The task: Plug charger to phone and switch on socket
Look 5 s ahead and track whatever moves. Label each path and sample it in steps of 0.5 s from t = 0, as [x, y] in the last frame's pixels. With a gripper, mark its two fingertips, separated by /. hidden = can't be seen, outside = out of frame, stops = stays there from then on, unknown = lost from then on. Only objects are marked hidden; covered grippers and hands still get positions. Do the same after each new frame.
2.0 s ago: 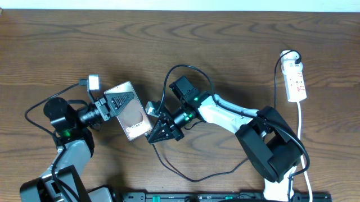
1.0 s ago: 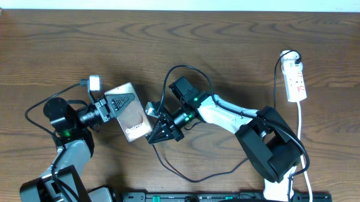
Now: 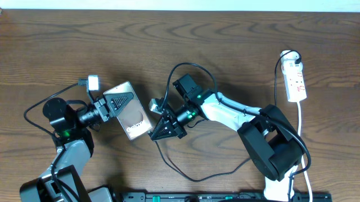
Galaxy smartphone: [128, 110] [128, 110] [128, 110] [128, 110] [128, 110] [128, 109] [122, 107] [116, 107] stops
black charger cable: [232, 172] [233, 172] [233, 172] [233, 172] [233, 172] [233, 172] [234, 173] [236, 172] [238, 166] [239, 165] [236, 168]
robot's left gripper: [132, 95]/[132, 95] [131, 94]/[131, 94] [131, 94]/[131, 94] [131, 94]/[131, 94] [131, 94]/[132, 95] [131, 94]/[131, 94] [122, 91]/[122, 91] [116, 92]/[116, 92] stops
robot's right gripper: [152, 137]/[152, 137] [153, 136]/[153, 136] [154, 136]/[154, 136] [154, 135]/[154, 135] [154, 137]/[154, 137] [153, 137]/[153, 137] [156, 133]/[156, 133] [171, 116]/[171, 116] [180, 102]/[180, 102] [181, 99]/[181, 99] [153, 125]/[153, 125]

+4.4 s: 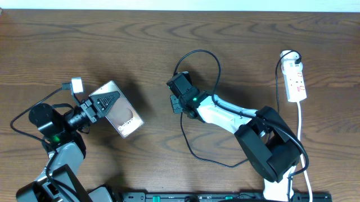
black charger cable: [239, 164] [236, 167] [234, 171] [232, 172] [230, 170] stops
robot's left gripper: [117, 93]/[117, 93] [118, 94]/[118, 94] [118, 94]/[118, 94] [117, 93]/[117, 93] [113, 87]/[113, 87] [117, 88]/[117, 88] [118, 89]/[118, 89] stops
robot's right gripper: [181, 98]/[181, 98] [157, 120]/[157, 120] [148, 135]/[148, 135] [147, 140]/[147, 140] [144, 138]/[144, 138] [143, 136]/[143, 136] [145, 132]/[145, 132] stops

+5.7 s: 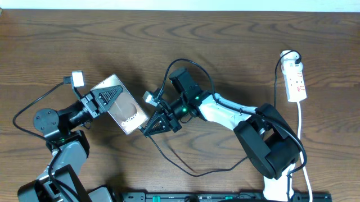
Galaxy smartphone: [120, 104] [120, 104] [124, 104] [124, 104] [123, 103] [122, 99] [121, 98] [120, 96] [119, 94] stops
robot's left gripper: [120, 87]/[120, 88] [120, 88]/[120, 88] [126, 88]/[126, 88] [126, 88]/[127, 89] [126, 88]/[126, 88] [124, 84]/[124, 84] [123, 83]/[123, 83] [121, 80]/[121, 81] stops
robot's right gripper: [144, 133]/[144, 133] [144, 134]/[144, 134] [145, 135]/[145, 135] [145, 134]/[145, 134] [144, 132]/[144, 132] [145, 125]/[145, 125] [145, 123]/[145, 123] [143, 118]/[143, 118] stops

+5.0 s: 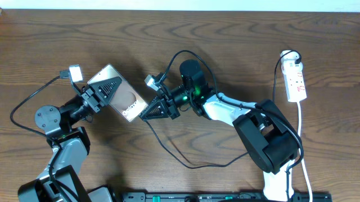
Galaxy smartphone: [118, 93] [118, 94] [122, 99] [125, 104] [126, 107] [126, 110] [118, 113] [110, 115] [107, 118] [106, 126] [106, 132]
robot's left gripper: [120, 79]/[120, 80] [120, 79]/[120, 80] [126, 87]/[126, 87] [129, 90]/[129, 90] [130, 93]/[130, 93] [132, 97]/[132, 97] [127, 102]/[127, 102] [108, 102]/[108, 102] [101, 107]/[101, 107] [99, 119]/[99, 118] [100, 127]/[100, 126]
robot's right gripper: [142, 116]/[142, 116] [142, 116]/[142, 115] [140, 113]/[139, 109] [140, 116]/[136, 101] [140, 116]/[136, 101] [144, 110]/[141, 95] [154, 100]/[151, 88] [161, 95]/[158, 85] stops

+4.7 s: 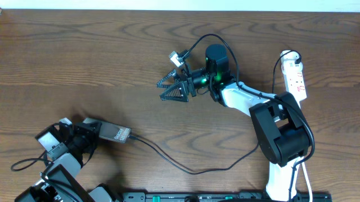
Galaxy smartphone: [105, 130] [106, 133] [107, 135] [107, 136] [108, 136] [108, 136] [109, 137] [109, 137] stops
robot's left gripper: [99, 123]/[99, 123] [101, 128]/[101, 127] [100, 130]/[100, 126] [100, 131]/[100, 125] [100, 133]/[100, 122] [101, 135]/[101, 123] [101, 137]/[102, 125] [101, 139]/[102, 125] [101, 140]/[102, 124] stops

